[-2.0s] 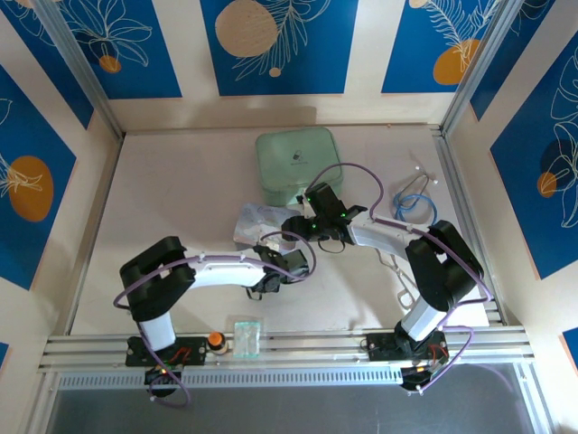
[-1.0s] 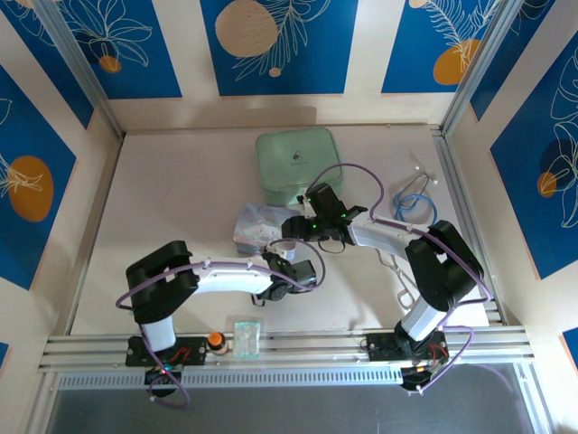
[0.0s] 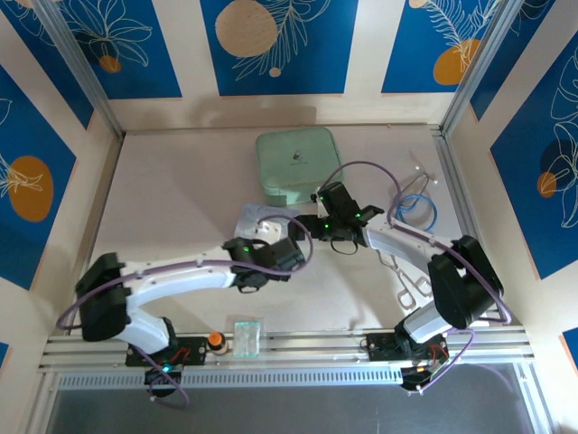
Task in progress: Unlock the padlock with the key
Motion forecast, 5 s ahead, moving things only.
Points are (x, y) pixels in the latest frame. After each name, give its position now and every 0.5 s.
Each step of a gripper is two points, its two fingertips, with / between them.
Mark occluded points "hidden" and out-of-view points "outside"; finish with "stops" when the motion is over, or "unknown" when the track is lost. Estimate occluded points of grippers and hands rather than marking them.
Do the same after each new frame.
lavender cartoon tin box: (267, 231) (269, 231) (270, 231) (270, 231) (270, 231) (273, 234) (277, 237) (284, 236) (289, 231) (293, 229) (293, 228)
small brass padlock: hidden (260, 276) hidden hidden hidden hidden (291, 280) (294, 279) hidden (294, 272) hidden
small silver key on ring: hidden (256, 284) hidden hidden (263, 288) (272, 290) (287, 292) (293, 288) (294, 283) (292, 278) hidden
robot's left gripper: (246, 253)/(280, 260) (216, 236)/(249, 230) (209, 250)/(239, 240) (206, 251)/(236, 242) (204, 250)/(235, 241) (205, 249)/(235, 240) (229, 224)/(260, 237) (255, 240)/(271, 265) (266, 244)/(274, 258) (270, 244)/(277, 258) (273, 245)/(278, 257)
robot's right gripper: (294, 232)/(321, 231) (277, 258)/(305, 249) (260, 278)/(283, 268) (256, 276)/(271, 269) (259, 276)/(268, 271) (270, 275)/(275, 274) (287, 279)/(290, 278) (292, 274)/(296, 274) (298, 270)/(300, 270) (297, 264)/(299, 265) (303, 257)/(304, 258)

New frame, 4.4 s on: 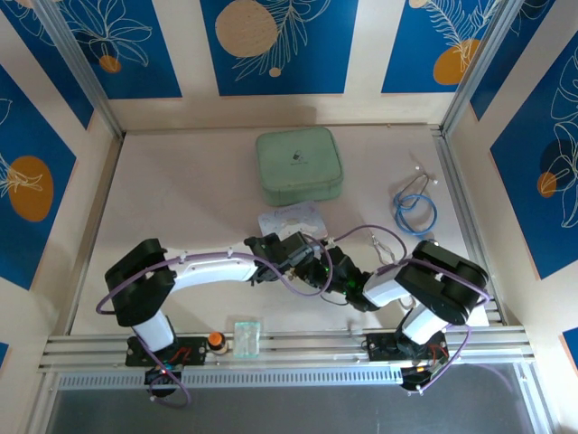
small brass padlock: (294, 272) hidden hidden hidden hidden (328, 269) (333, 269) stops
small silver key on ring: (292, 278) hidden hidden hidden hidden (324, 275) (328, 278) stops
robot's left gripper: (270, 244)/(277, 258) (273, 245)/(278, 257) (273, 245)/(278, 257) (273, 245)/(278, 257) (272, 242)/(281, 258) (258, 236)/(275, 258) (245, 232)/(266, 252) (238, 229)/(263, 247) (230, 230)/(261, 245) (208, 218)/(241, 218) (168, 215)/(202, 214)
robot's right gripper: (297, 265)/(299, 266) (301, 260)/(303, 261) (307, 251)/(309, 253) (315, 249)/(316, 250) (322, 260)/(324, 261) (326, 265)/(331, 268) (331, 266)/(345, 269) (327, 269)/(345, 270) (328, 269)/(347, 269) (321, 237)/(353, 236) (348, 205)/(380, 202)

